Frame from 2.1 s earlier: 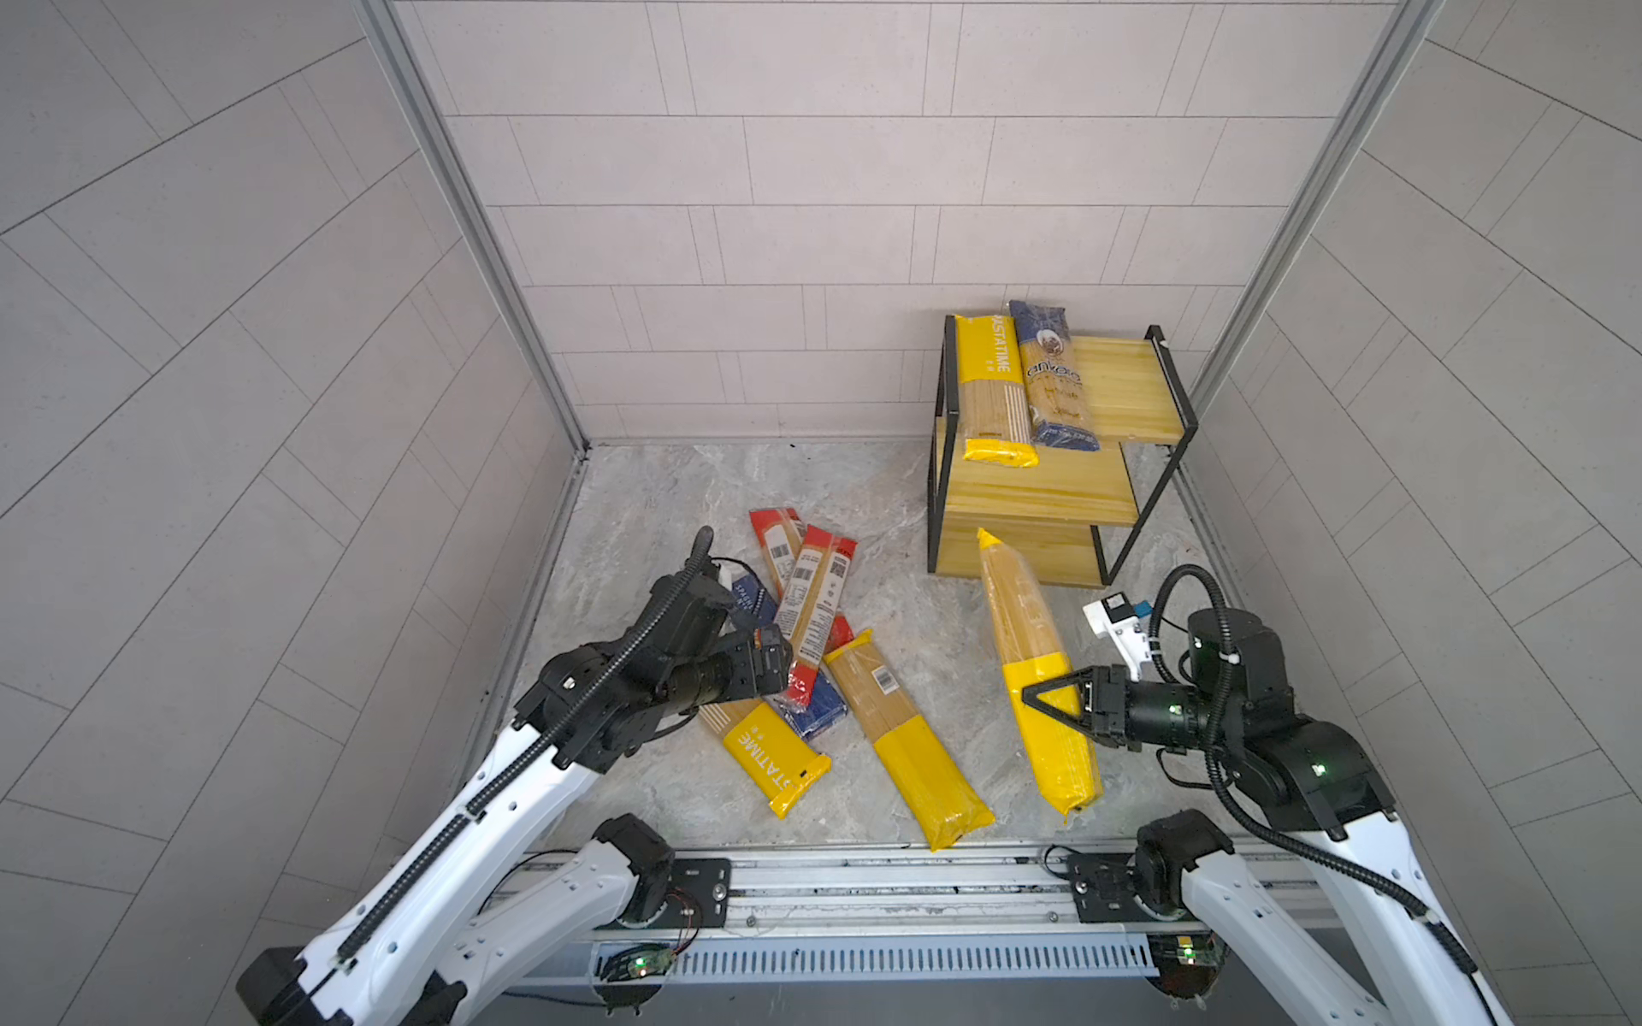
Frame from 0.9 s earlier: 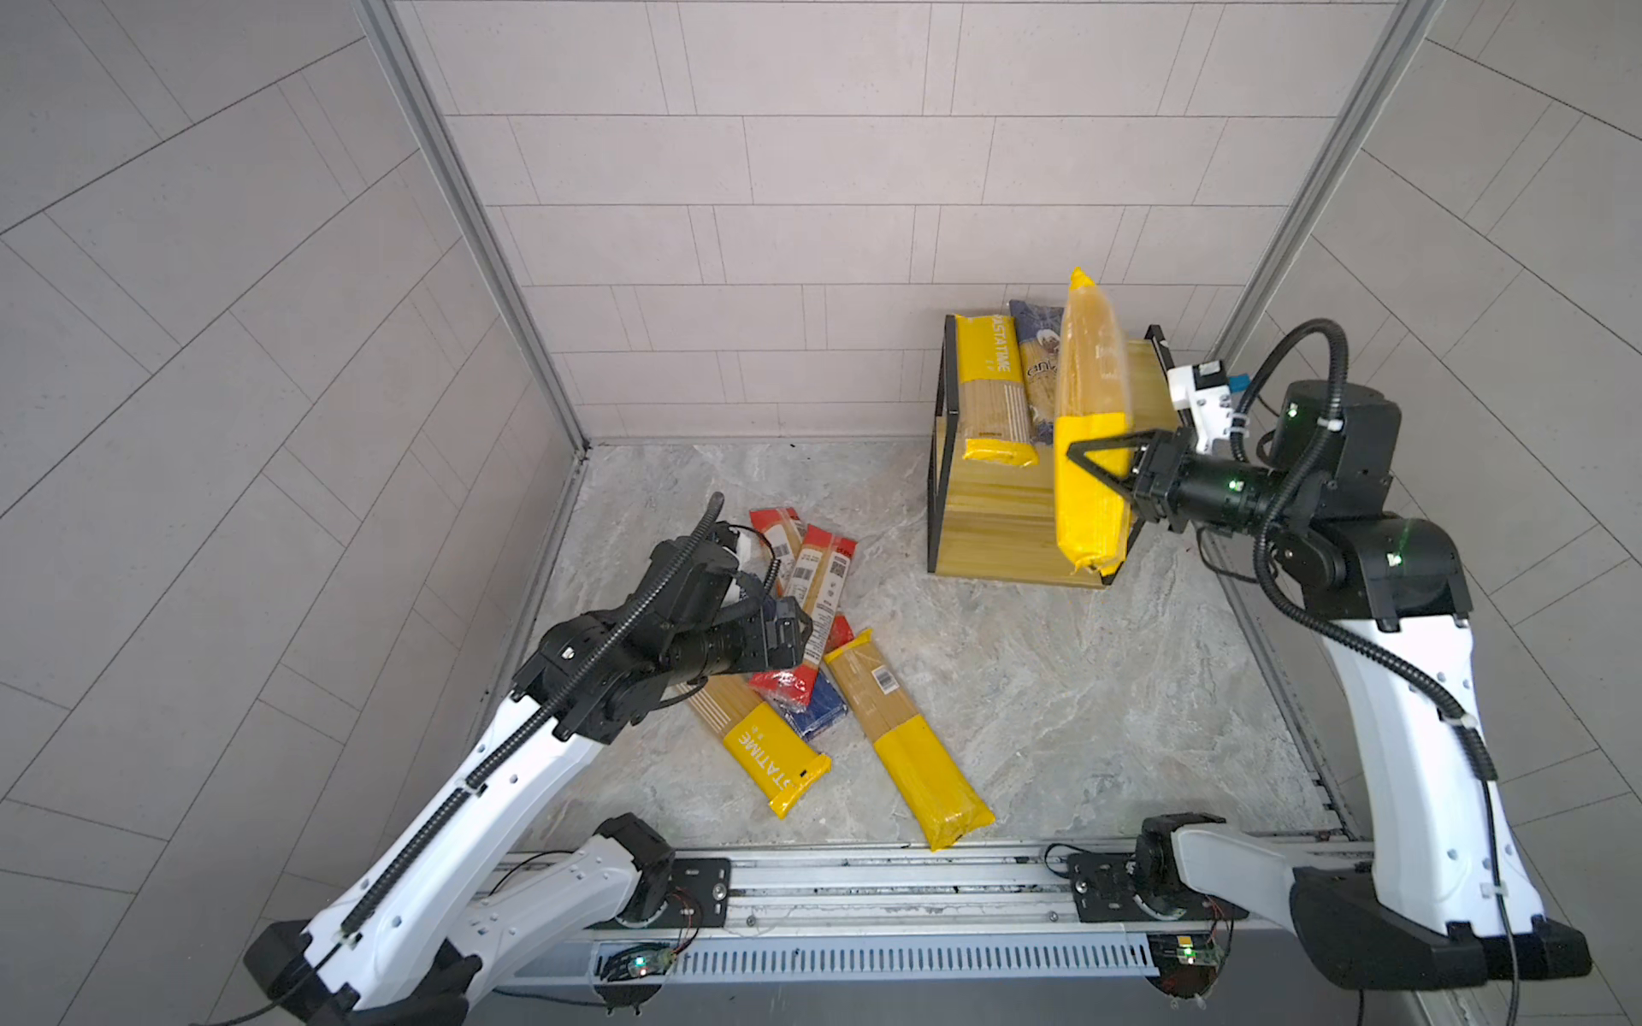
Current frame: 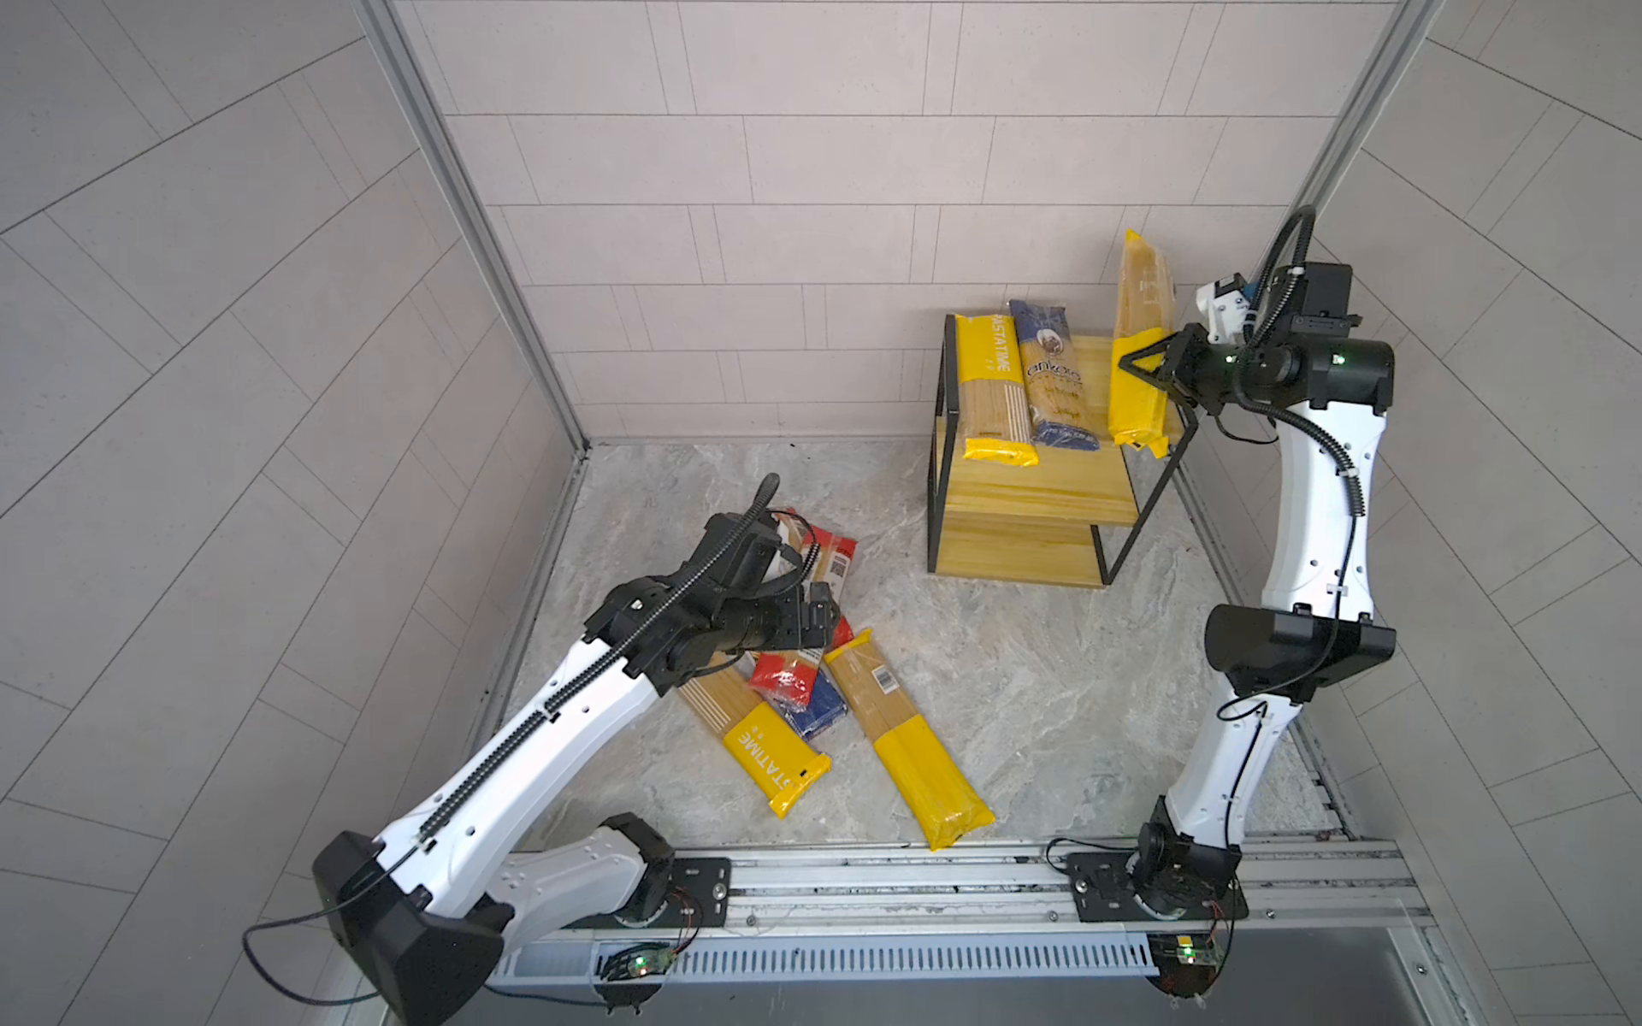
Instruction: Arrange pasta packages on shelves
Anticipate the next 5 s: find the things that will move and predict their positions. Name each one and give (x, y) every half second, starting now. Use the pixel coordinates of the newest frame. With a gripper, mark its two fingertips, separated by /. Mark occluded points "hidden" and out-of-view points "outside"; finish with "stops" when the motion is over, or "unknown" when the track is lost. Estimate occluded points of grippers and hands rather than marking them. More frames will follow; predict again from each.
yellow spaghetti bag: (1142, 344) (1124, 369) stops
yellow spaghetti bag: (906, 739) (906, 739) (906, 739) (906, 739) (906, 739) (906, 739) (906, 739) (905, 737) (910, 728) (955, 713) (981, 689)
left gripper: (839, 628)/(831, 603) (839, 627)/(831, 601) (834, 626)/(826, 598) (804, 653)/(796, 625) (766, 693)/(757, 664) (747, 718)/(736, 687) (746, 718)/(735, 688) (744, 717)/(734, 689) (746, 705)/(736, 680) (758, 678)/(748, 652) (777, 645)/(769, 617)
right gripper: (1119, 362)/(1121, 374) (1117, 362)/(1129, 373) (1125, 357)/(1137, 369) (1084, 462)/(1098, 476) (1004, 631)/(1026, 639) (929, 743)/(958, 757) (902, 759)/(936, 784) (892, 764)/(930, 790) (907, 761)/(934, 774) (949, 743)/(969, 746) (974, 713)/(988, 720)

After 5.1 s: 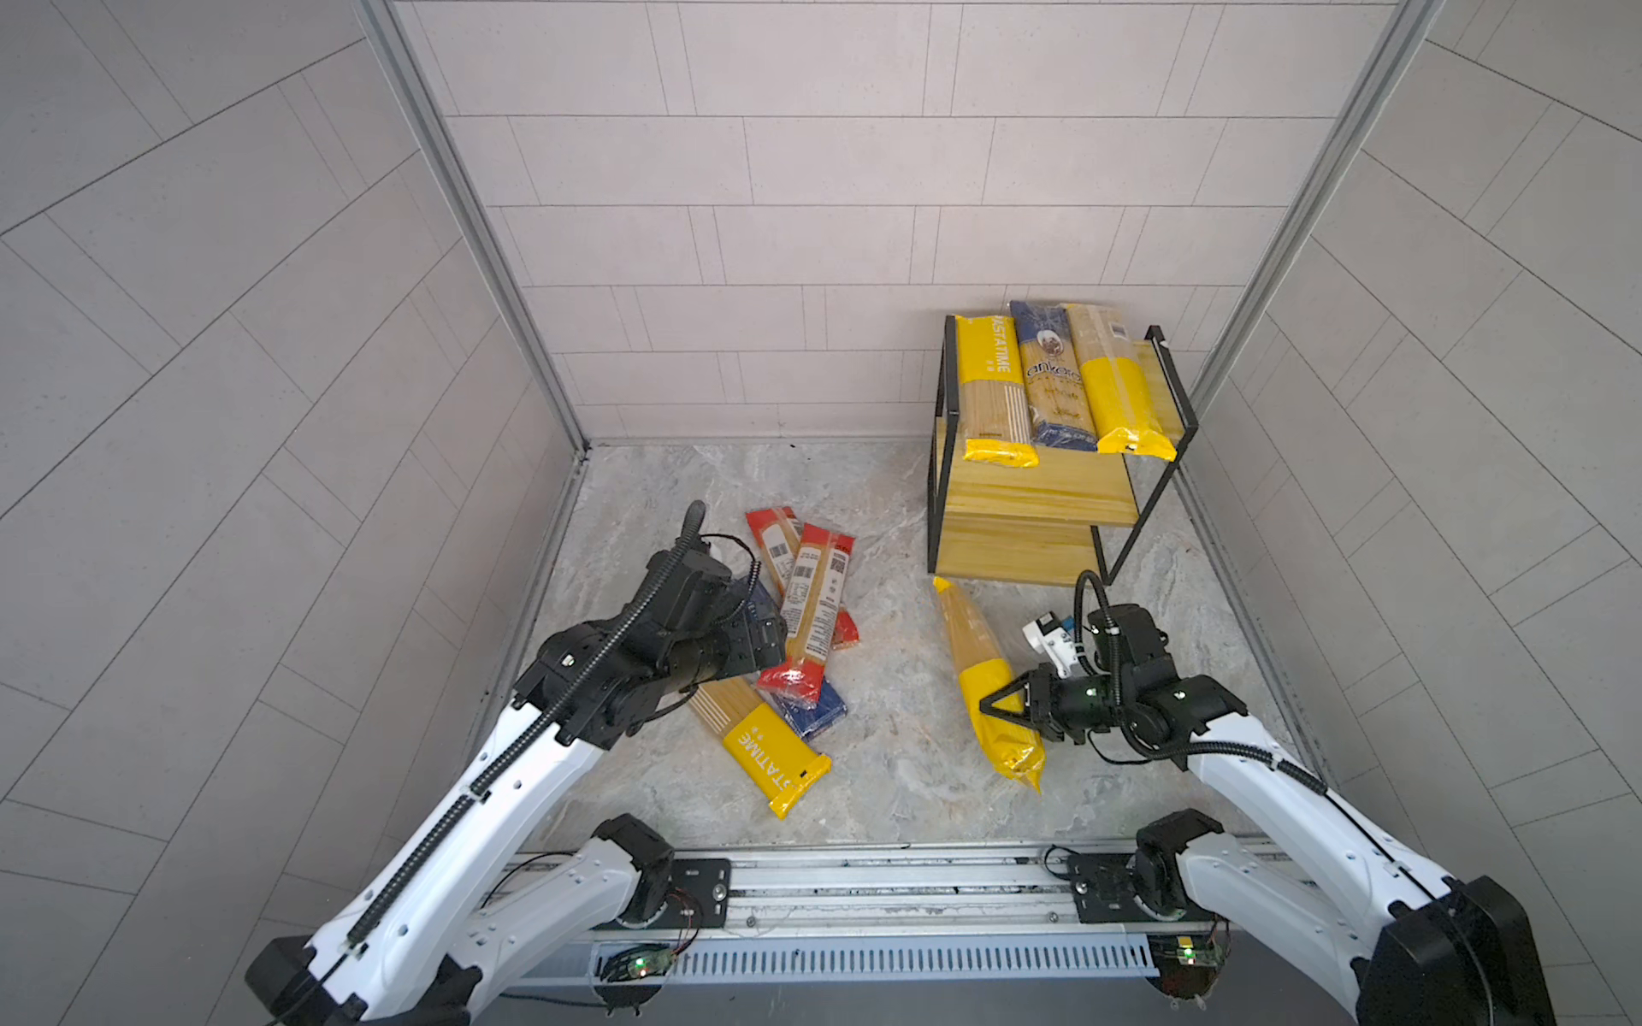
yellow spaghetti bag: (988, 682) (1008, 613) (1022, 578) (1021, 528) (1010, 491) (1003, 474) (994, 473) (977, 485) stops
left gripper: (783, 636)/(775, 608) (790, 629)/(781, 603) (798, 622)/(788, 596) (807, 616)/(798, 590) (814, 610)/(806, 582) (818, 608)/(811, 580) (817, 608)/(809, 580) (813, 608)/(805, 580) (809, 609)/(802, 582) (804, 615)/(796, 590) (798, 623)/(788, 598)
right gripper: (980, 705)/(993, 713) (997, 643)/(1007, 651) (1009, 604)/(1019, 614) (1009, 555)/(1019, 565) (1000, 519)/(1010, 530) (990, 500)/(1000, 510) (987, 493)/(999, 505) (984, 487)/(1003, 505) (985, 490)/(1005, 507) (992, 511)/(1010, 522) (990, 531)/(1008, 539)

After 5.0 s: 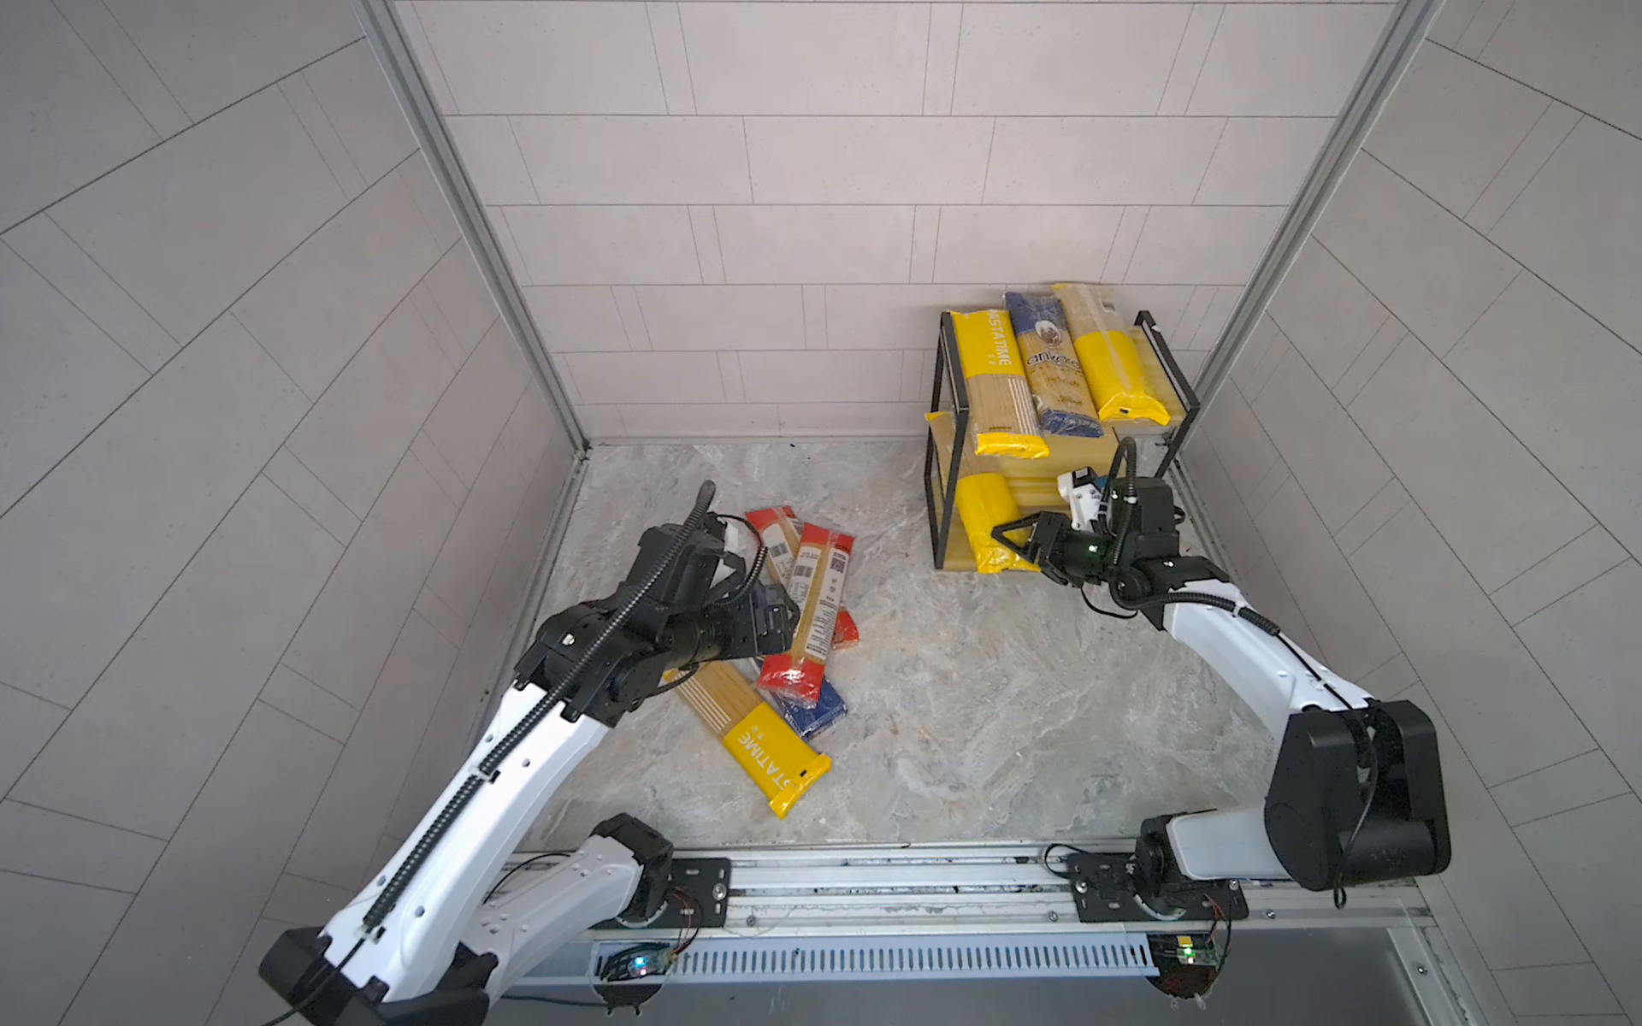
yellow spaghetti bag: (977, 487) (975, 487) (975, 485) (975, 482) (979, 480) (987, 470) stops
left gripper: (798, 623)/(788, 598) (793, 628)/(783, 603) (790, 628)/(780, 603) (790, 628)/(780, 603) (790, 628)/(781, 602) (792, 625)/(784, 599) (798, 621)/(790, 595) (797, 622)/(789, 596) (792, 629)/(785, 604) (793, 643)/(787, 616) (796, 658)/(791, 629)
right gripper: (990, 531)/(1008, 539) (985, 513)/(1003, 526) (983, 511)/(1001, 523) (983, 513)/(1001, 523) (992, 510)/(1007, 522) (999, 501)/(1015, 514) (995, 484)/(1013, 498) (1005, 488)/(1023, 502) (1015, 515)/(1030, 525) (1023, 568)/(1038, 577) (1022, 637)/(1038, 645)

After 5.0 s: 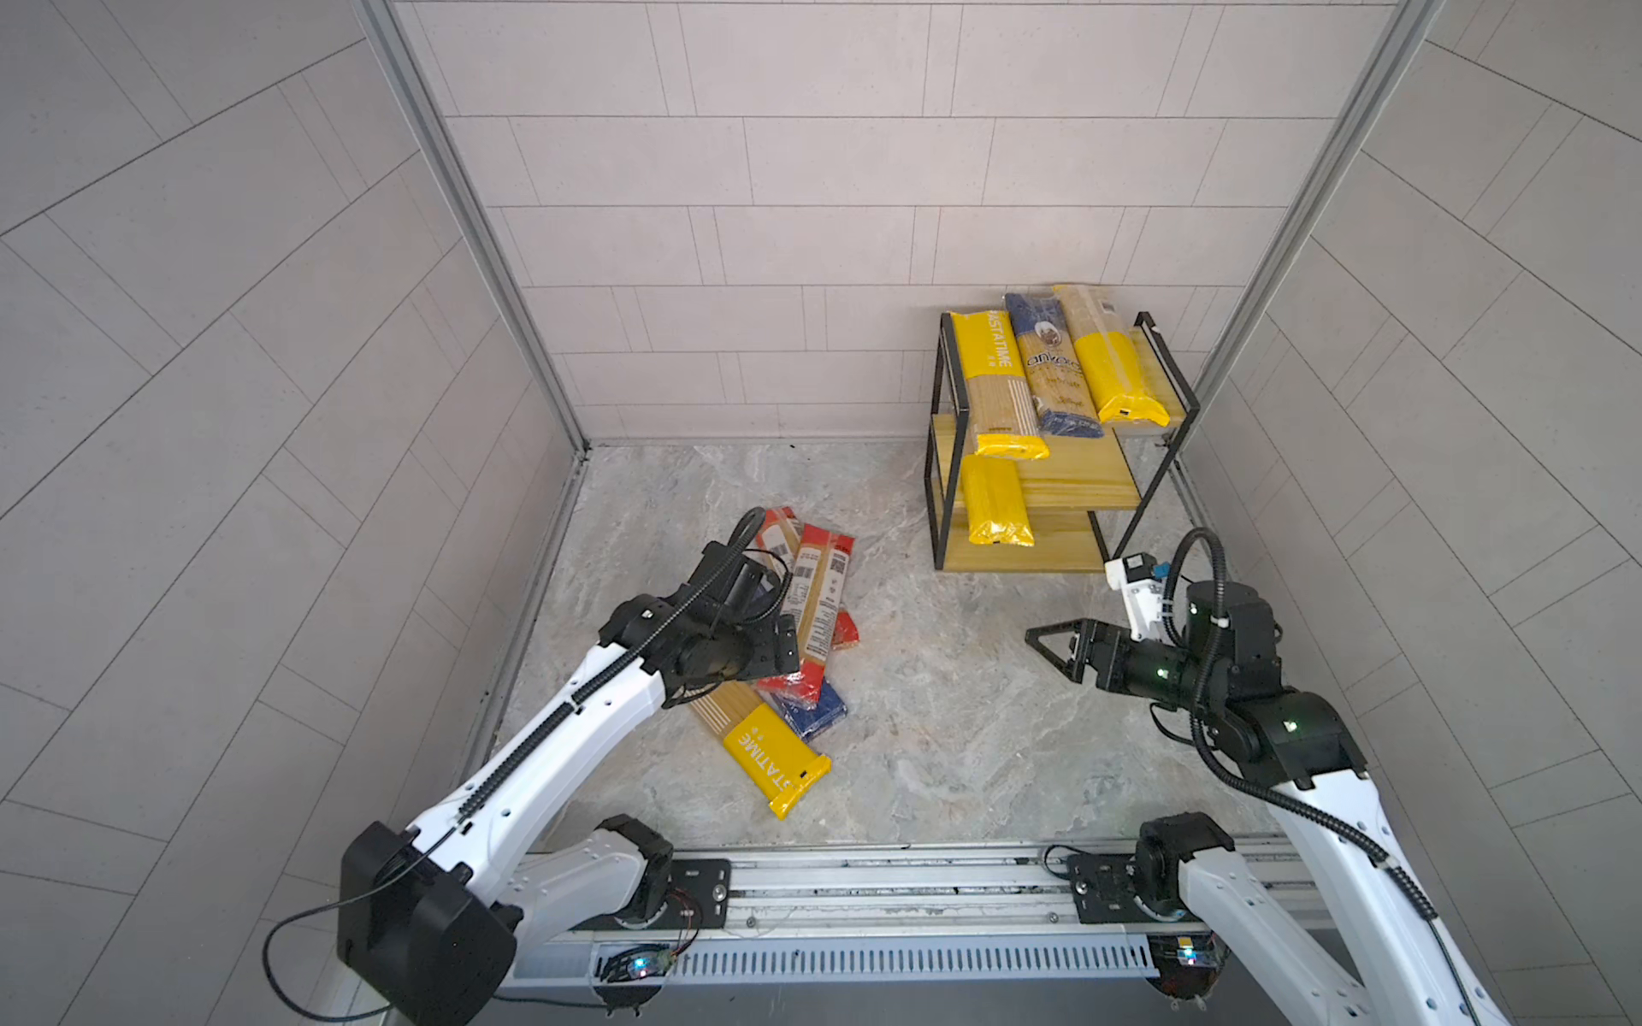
red spaghetti bag: (808, 613) (808, 613) (808, 613) (808, 613) (805, 607) (820, 614) (847, 634) (868, 658) (884, 663) (951, 657) (1000, 693)
red spaghetti bag: (800, 580) (800, 580) (800, 580) (800, 580) (800, 577) (813, 590) (833, 614) (847, 621) stops
left gripper: (798, 657)/(793, 628) (771, 667)/(764, 639) (741, 668)/(730, 639) stops
right gripper: (1026, 634)/(1042, 641) (953, 676)/(971, 682) (855, 666)/(874, 674) (788, 649)/(808, 657) (777, 646)/(791, 654) (802, 661)/(812, 668) (838, 686)/(849, 691) (869, 712)/(879, 717) (886, 717)/(896, 722) (946, 711)/(956, 717) (997, 750)/(1007, 755)

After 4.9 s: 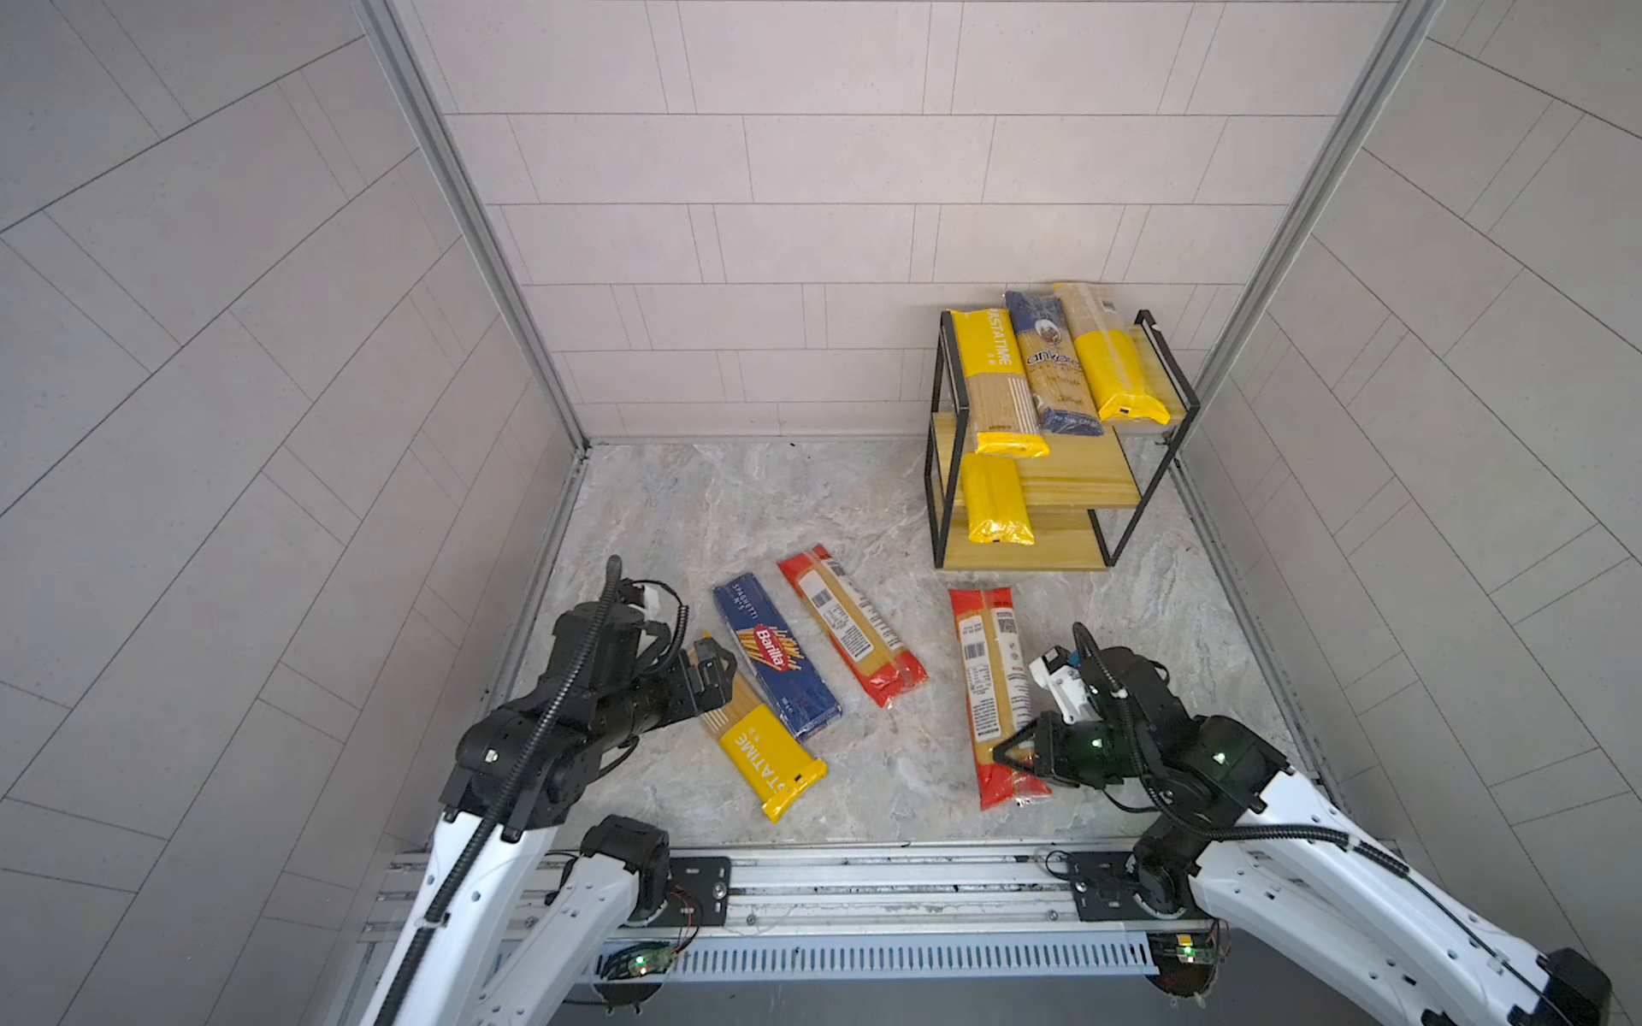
red spaghetti bag: (995, 695) (1030, 676) (1065, 657) (1083, 585) (1077, 531) (1061, 488) (1050, 461) (1047, 457) (1046, 454) stops
left gripper: (736, 677)/(723, 649) (741, 669)/(730, 644) (747, 662)/(736, 639) (754, 644)/(742, 626) (765, 636)/(752, 616) (765, 631)/(754, 608) (769, 619)/(759, 594) (770, 612)/(759, 589) (767, 612)/(756, 589) stops
right gripper: (993, 752)/(1003, 757) (1022, 740)/(1033, 745) (1052, 728)/(1062, 734) (1060, 644)/(1070, 652) (1054, 582)/(1065, 590) (1042, 532)/(1053, 539) (1039, 502)/(1050, 510) (1037, 489)/(1051, 504) (1041, 487)/(1057, 505) (1049, 491)/(1064, 507) (1056, 495)/(1071, 510)

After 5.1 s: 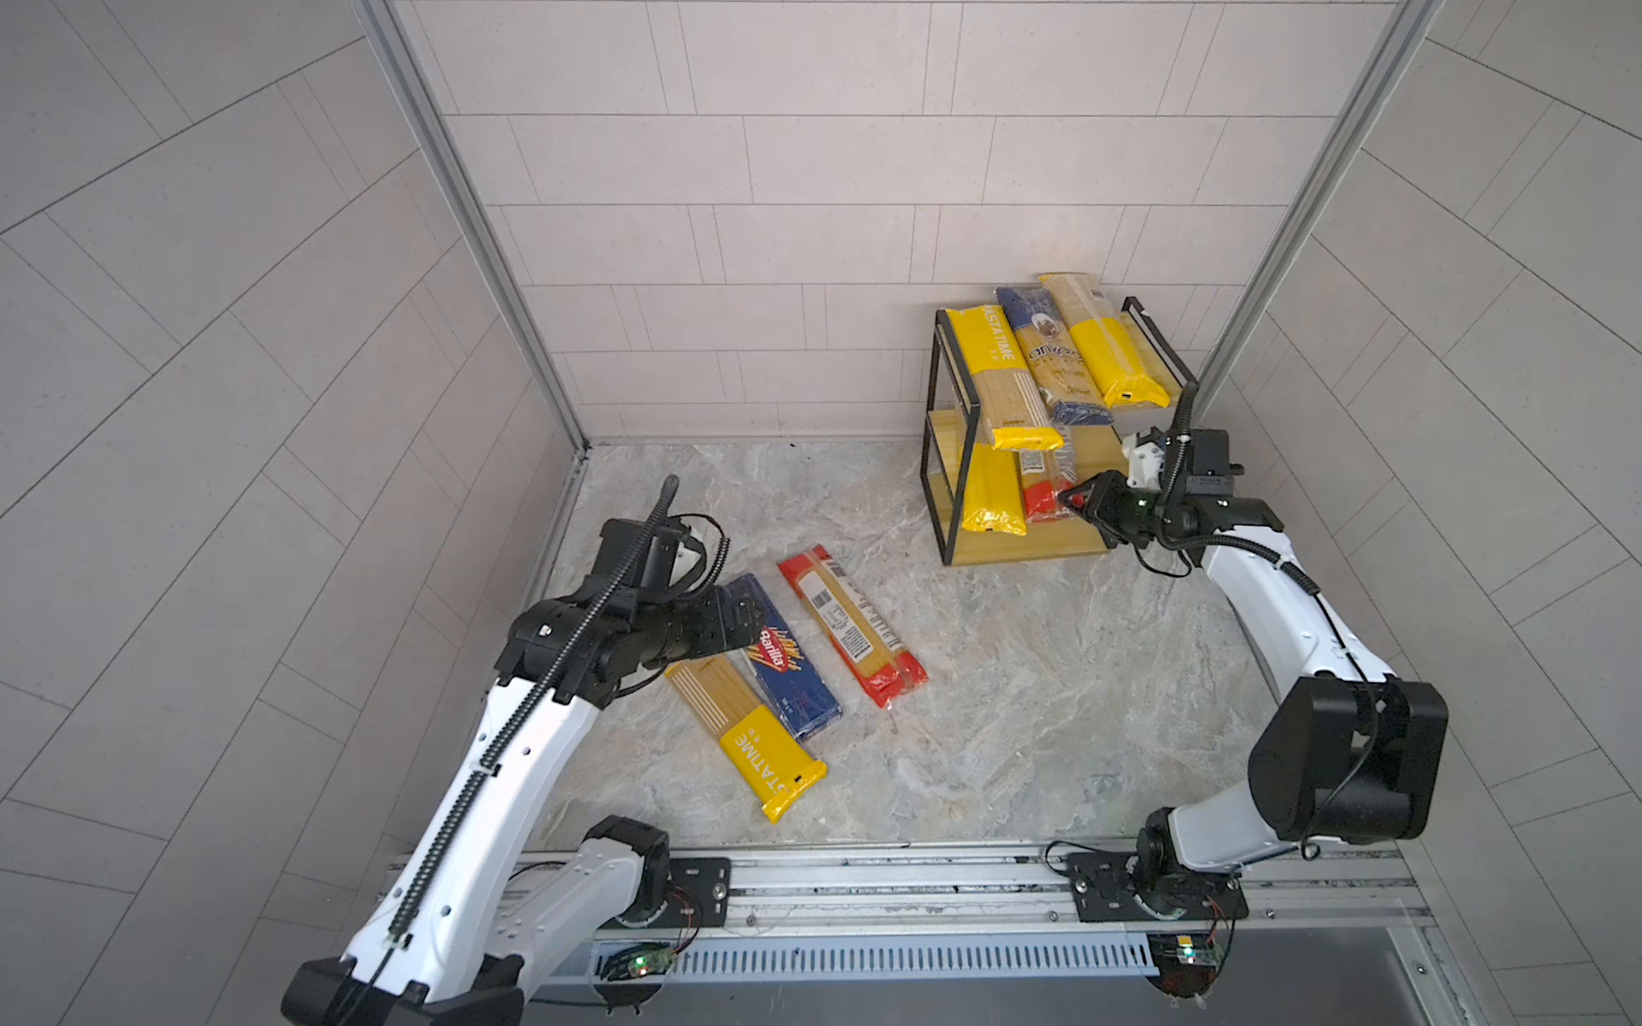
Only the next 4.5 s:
red spaghetti bag: (849, 623) (849, 623) (849, 623) (849, 623) (849, 623) (853, 626) (881, 640) (975, 666) (1072, 630) (1109, 587)
left gripper: (757, 618)/(747, 593) (745, 672)/(731, 651) (736, 715)/(718, 697) (734, 705)/(716, 687) (736, 681)/(718, 663) (735, 678)/(718, 660) (735, 679)/(717, 661) (743, 673)/(725, 655) (758, 647)/(740, 633) (764, 628)/(747, 614)
right gripper: (1057, 495)/(1072, 510) (1026, 599)/(1044, 610) (983, 681)/(1005, 689) (901, 673)/(928, 687) (851, 668)/(881, 689) (860, 672)/(884, 696) (900, 688)/(916, 707) (996, 726)/(1013, 738) (1080, 696)/(1096, 706) (1108, 645)/(1124, 656)

